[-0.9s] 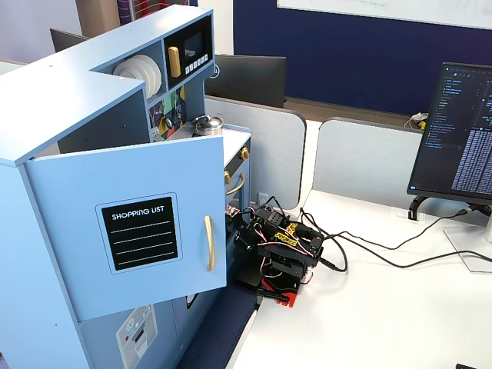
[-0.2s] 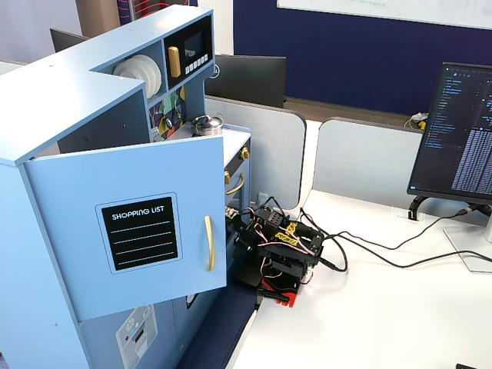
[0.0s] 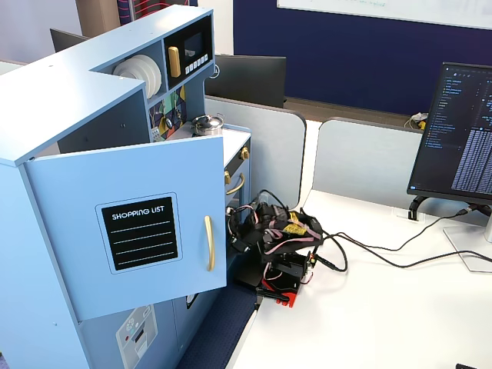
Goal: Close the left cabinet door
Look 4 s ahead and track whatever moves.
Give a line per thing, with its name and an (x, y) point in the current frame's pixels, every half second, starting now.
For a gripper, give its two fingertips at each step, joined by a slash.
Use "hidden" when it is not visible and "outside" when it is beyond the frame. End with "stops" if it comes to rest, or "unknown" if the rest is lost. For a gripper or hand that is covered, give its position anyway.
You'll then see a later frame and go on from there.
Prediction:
light blue cabinet door with shopping list: (135, 223) (135, 223) (133, 219) (121, 208) (100, 197) stops
black robot gripper: (226, 259)/(230, 262) (238, 287)/(247, 298) (223, 302)/(235, 312) (169, 278)/(179, 284) (142, 243)/(145, 250) (186, 259)/(190, 261) (230, 264)/(234, 266) (230, 257)/(233, 260) (230, 253)/(233, 256)

